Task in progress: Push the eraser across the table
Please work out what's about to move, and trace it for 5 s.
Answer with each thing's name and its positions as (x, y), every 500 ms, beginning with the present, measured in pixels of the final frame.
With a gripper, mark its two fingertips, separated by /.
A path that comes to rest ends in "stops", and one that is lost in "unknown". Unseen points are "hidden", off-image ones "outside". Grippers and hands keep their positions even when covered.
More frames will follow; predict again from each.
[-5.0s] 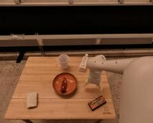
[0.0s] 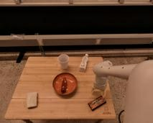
orange and black eraser: (97, 103) (96, 103) (96, 104) (95, 104) (94, 105) (94, 105) (93, 105) (92, 106) (92, 106) (91, 106) (90, 107)
robot's right gripper: (91, 91)/(103, 96) (92, 92)/(104, 97) (92, 93)/(104, 98) (93, 94)/(105, 98) (95, 95)/(103, 99) (98, 96)/(100, 97) (98, 96)/(100, 97) (97, 96)/(99, 97) (96, 96)/(98, 97) (95, 96)/(97, 97) (94, 97)/(97, 97)

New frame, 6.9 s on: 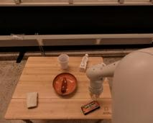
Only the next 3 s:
orange and black eraser: (91, 107) (91, 107) (91, 107) (91, 109) (91, 110) (90, 114) (90, 116)
robot's right gripper: (92, 97)/(96, 98) (92, 97)/(93, 97) (90, 98)/(91, 99) (91, 101)/(92, 101) (91, 103)/(92, 103) (91, 107)/(92, 107) (90, 110)/(91, 110)

